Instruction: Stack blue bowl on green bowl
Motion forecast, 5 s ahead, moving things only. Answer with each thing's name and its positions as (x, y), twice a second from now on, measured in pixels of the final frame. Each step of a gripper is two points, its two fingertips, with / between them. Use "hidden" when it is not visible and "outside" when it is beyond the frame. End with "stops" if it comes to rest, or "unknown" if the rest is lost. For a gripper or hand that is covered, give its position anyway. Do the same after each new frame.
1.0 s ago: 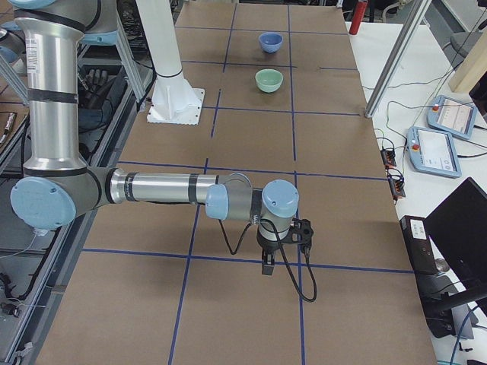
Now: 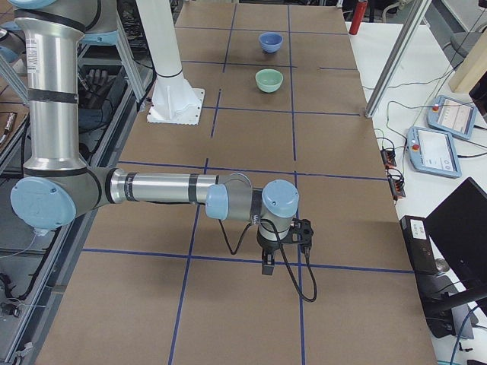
blue bowl: (270, 42) (270, 42) (270, 42) (271, 42) (272, 41) (274, 39) (279, 49) (274, 64) (271, 74) stops
right gripper: outside outside (272, 36)/(272, 32) (271, 36)/(271, 33) (271, 34)/(271, 32) (273, 31)/(273, 30) (275, 42)/(275, 40) (270, 57)/(269, 55) (267, 67)/(266, 64) stops

